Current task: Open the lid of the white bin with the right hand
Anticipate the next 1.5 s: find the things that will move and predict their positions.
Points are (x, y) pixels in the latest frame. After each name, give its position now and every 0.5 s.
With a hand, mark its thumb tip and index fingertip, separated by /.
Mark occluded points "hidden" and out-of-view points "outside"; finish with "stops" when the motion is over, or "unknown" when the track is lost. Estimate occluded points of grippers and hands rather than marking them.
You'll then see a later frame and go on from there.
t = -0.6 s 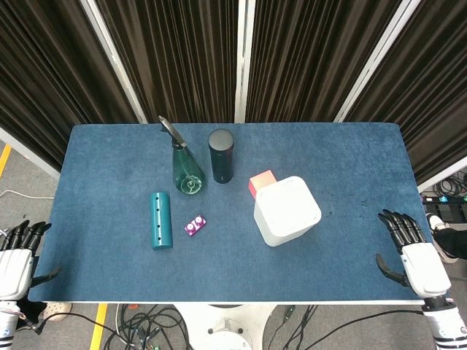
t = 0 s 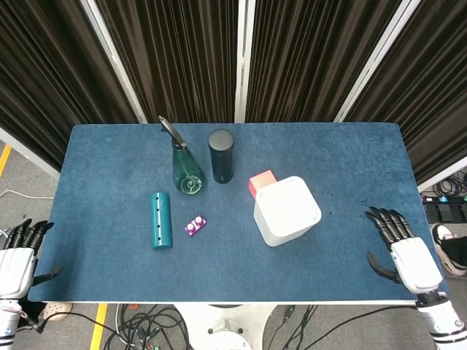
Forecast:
right robot hand: (369, 253)/(366, 213) (322, 241)/(304, 211) (308, 239)/(294, 223) (319, 231)/(304, 200)

